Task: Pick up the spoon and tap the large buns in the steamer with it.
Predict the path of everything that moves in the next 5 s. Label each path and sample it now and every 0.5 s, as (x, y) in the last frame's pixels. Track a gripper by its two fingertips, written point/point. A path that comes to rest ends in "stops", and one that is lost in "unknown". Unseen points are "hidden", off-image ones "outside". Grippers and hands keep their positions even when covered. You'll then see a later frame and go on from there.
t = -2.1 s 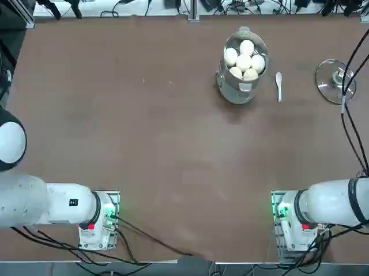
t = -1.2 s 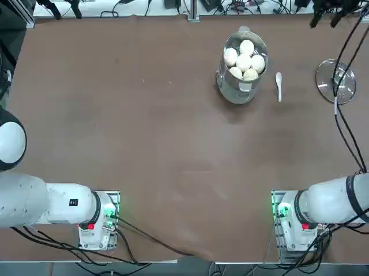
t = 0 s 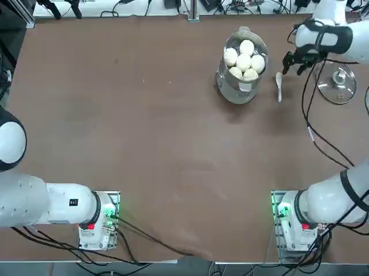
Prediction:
right gripper: (284, 74)/(299, 75) (281, 78)/(294, 80) (277, 83)/(289, 85) (275, 86)/(287, 89) (275, 88)/(285, 90) (274, 89)/(284, 91) stops

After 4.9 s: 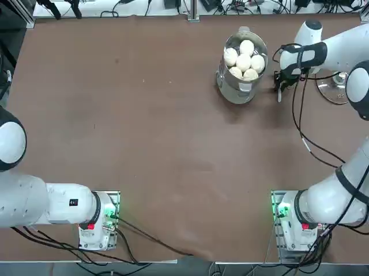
white plastic spoon: (279, 86) (279, 86) (279, 86) (281, 83) (282, 71) (271, 62) (260, 53) (252, 56) (247, 61) (245, 64) (246, 61)
right gripper: (276, 90)/(282, 92) (276, 90)/(282, 92) (276, 90)/(282, 92) (278, 87)/(284, 88) (279, 75)/(285, 76) (268, 66)/(274, 67) (258, 57)/(264, 58) (249, 60)/(256, 61) (245, 65)/(251, 66) (243, 67)/(249, 69) (244, 63)/(250, 65)

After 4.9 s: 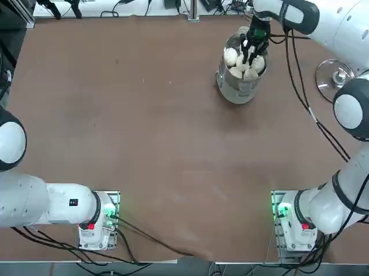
white plastic spoon: (246, 60) (246, 61) (246, 62) (246, 61) (246, 56) (246, 56) (247, 56) (247, 56) (272, 49) (289, 54) (286, 70)
right gripper: (244, 63)/(250, 65) (243, 64)/(250, 65) (243, 64)/(249, 66) (243, 64)/(249, 65) (243, 59)/(250, 60) (244, 59)/(250, 60) (245, 59)/(251, 60) (246, 59)/(252, 60) (269, 52)/(276, 53) (286, 58)/(292, 59) (284, 74)/(290, 75)

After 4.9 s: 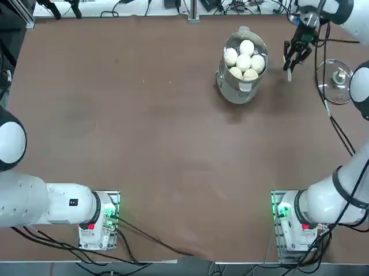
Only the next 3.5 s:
white plastic spoon: (287, 66) (284, 80) (283, 85) (282, 89) stops
right gripper: (285, 70)/(291, 71) (281, 84)/(287, 85) (280, 89)/(286, 90) (279, 93)/(285, 94) (282, 82)/(290, 83) (290, 55)/(302, 58) (298, 29)/(314, 32) (302, 16)/(320, 20)

